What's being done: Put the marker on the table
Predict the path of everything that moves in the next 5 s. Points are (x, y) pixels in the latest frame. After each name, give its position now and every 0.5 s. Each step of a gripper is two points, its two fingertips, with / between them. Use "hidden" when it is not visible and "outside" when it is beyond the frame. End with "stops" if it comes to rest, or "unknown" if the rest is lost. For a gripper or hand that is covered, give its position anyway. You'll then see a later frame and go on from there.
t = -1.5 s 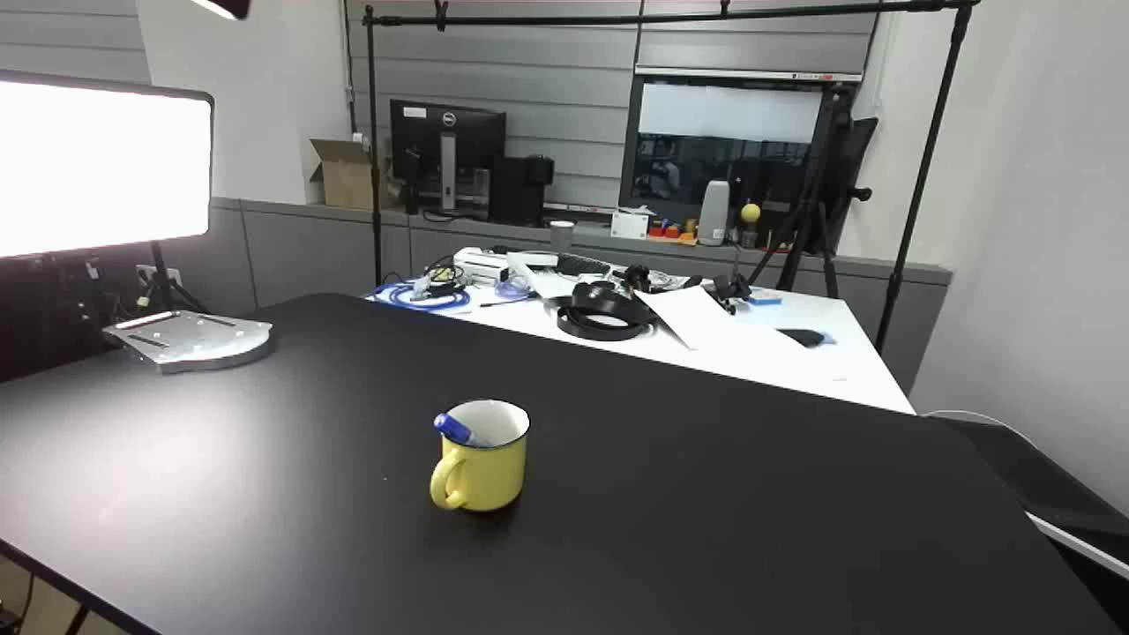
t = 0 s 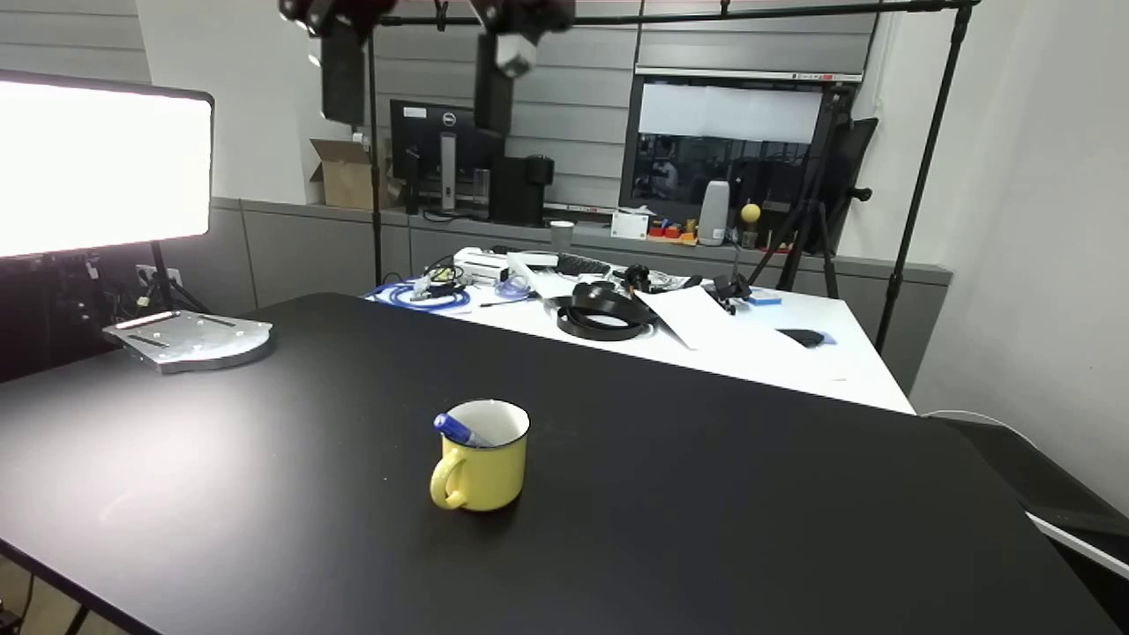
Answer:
blue-capped marker: (471, 439) (471, 439) (471, 439) (471, 439) (471, 439) (471, 439) (471, 440) (468, 439) (459, 403) (434, 348) (444, 355)
gripper: (490, 129)/(354, 120) (537, 242)/(420, 232) (538, 279)/(426, 268) (533, 358)/(437, 350) (500, 383)/(413, 379) (497, 413)/(412, 408) (486, 431)/(432, 428) (471, 430)/(452, 429) (466, 388)/(446, 387) (432, 322)/(411, 322) (456, 344)/(436, 345)

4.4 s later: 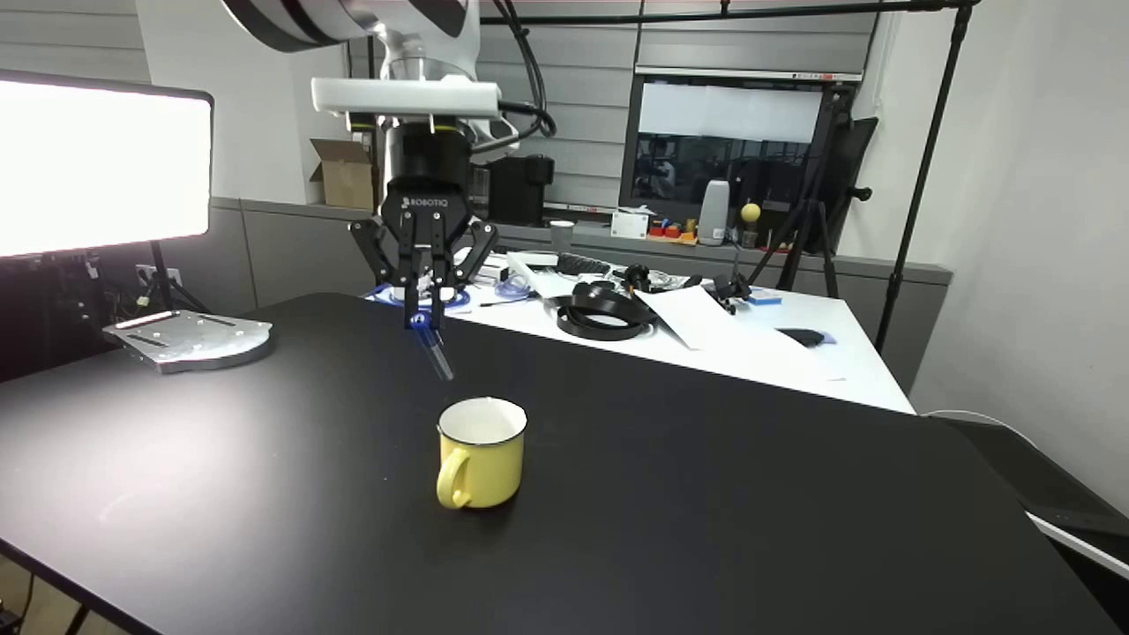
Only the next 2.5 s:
blue-capped marker: (432, 347) (442, 349) (447, 387) (416, 410) (386, 442) (362, 467)
gripper: (437, 329)/(415, 329) (449, 334)/(429, 335) (458, 383)/(439, 383) (422, 402)/(402, 402) (394, 422)/(373, 421) (398, 436)/(334, 429)

